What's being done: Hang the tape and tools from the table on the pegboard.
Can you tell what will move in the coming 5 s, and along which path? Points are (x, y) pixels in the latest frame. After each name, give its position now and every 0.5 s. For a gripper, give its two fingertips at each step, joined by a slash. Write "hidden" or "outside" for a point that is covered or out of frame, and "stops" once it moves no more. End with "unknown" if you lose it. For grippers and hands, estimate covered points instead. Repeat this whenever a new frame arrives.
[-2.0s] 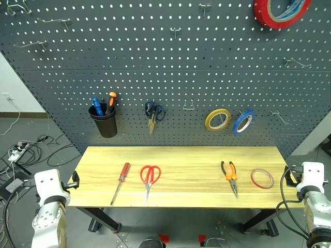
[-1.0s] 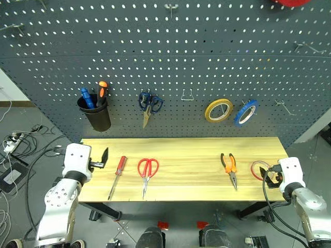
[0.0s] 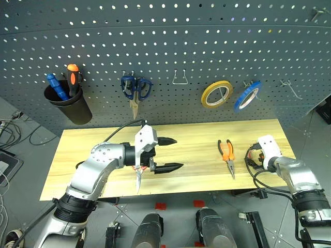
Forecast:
thin red tape roll: (259, 157) (259, 157) (276, 133) (277, 116) (278, 99) (275, 90) (277, 90) (278, 89) (278, 88) (280, 89) (282, 90)
orange-handled pliers: (228, 157) (228, 156) (226, 153) (224, 153) (223, 152) (222, 151) (221, 151) (220, 150) (200, 119) (165, 31) (171, 49)
left gripper: (184, 164)/(177, 142) (187, 167)/(182, 144) (195, 165)/(189, 141) (186, 165)/(180, 142) (177, 164)/(172, 143) (167, 167)/(163, 147) (164, 170)/(161, 149) (162, 167)/(157, 147) (156, 149)/(145, 130) (154, 131)/(137, 115) (153, 128)/(135, 113)
right gripper: (247, 158)/(265, 156) (251, 158)/(260, 157) (269, 143)/(275, 142) (252, 146)/(263, 145) (235, 149)/(252, 148) (214, 153)/(236, 152) (210, 148)/(230, 150) (217, 153)/(224, 153) (197, 124)/(203, 123) (162, 44)/(170, 42) (166, 60)/(175, 59)

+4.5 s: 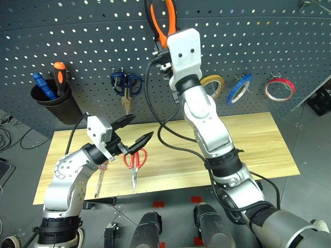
thin red tape roll: (280, 89) (282, 90) (283, 91) (284, 92) (283, 92) (285, 95) (287, 94) (287, 94) (286, 96) (283, 95) (282, 94)
orange-handled pliers: (165, 31) (171, 49) (176, 67) (177, 66) (177, 66) (180, 66) (180, 66) (180, 66) (184, 66) (181, 66) (180, 66)
red-handled scissors: (135, 165) (136, 165) (137, 164) (138, 164) (138, 164) (140, 163) (135, 150) (130, 134) (121, 107) (128, 101) (132, 94)
red-handled screwdriver: (102, 171) (103, 169) (104, 168) (105, 167) (105, 167) (108, 166) (108, 166) (108, 166) (110, 165) (108, 165) hidden
left gripper: (154, 131)/(137, 115) (153, 128)/(135, 113) (153, 126)/(134, 111) (138, 145)/(115, 141) (142, 173)/(123, 171) (140, 169)/(131, 169) (132, 157)/(128, 156) (124, 142)/(120, 140) (116, 119)/(112, 117) (123, 112)/(119, 111) (131, 118)/(116, 114)
right gripper: (162, 44)/(170, 42) (166, 60)/(175, 59) (170, 76)/(179, 76) (162, 125)/(184, 111) (162, 170)/(174, 148) (161, 173)/(172, 150) (163, 168)/(174, 144) (165, 162)/(176, 136) (159, 148)/(172, 122) (156, 134)/(171, 107) (154, 129)/(170, 102)

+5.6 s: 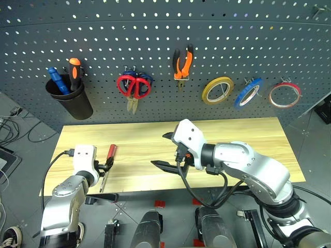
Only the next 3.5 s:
thin red tape roll: (284, 95) (285, 92) (282, 90) (281, 99) (276, 108) (271, 111) hidden (252, 110)
orange-handled pliers: (182, 66) (180, 63) (176, 61) (182, 71) (183, 83) (175, 90) (169, 92) (167, 93)
red-handled scissors: (132, 92) (132, 91) (128, 89) (136, 94) (140, 103) (135, 109) (130, 113) (127, 114)
red-handled screwdriver: (108, 165) (106, 165) (104, 163) (103, 146) (81, 76) (55, 55) (55, 75) (59, 96)
left gripper: (113, 158)/(94, 157) (111, 156)/(98, 156) (109, 155)/(103, 155) (109, 139)/(102, 138) (87, 67)/(76, 65) (59, 45)/(48, 45) (59, 65)/(49, 65) (61, 75)/(44, 75)
right gripper: (151, 161)/(162, 136) (145, 157)/(158, 134) (151, 151)/(164, 127) (151, 149)/(160, 119) (150, 125)/(160, 94) (149, 98)/(164, 68) (146, 105)/(160, 78) (137, 119)/(150, 91)

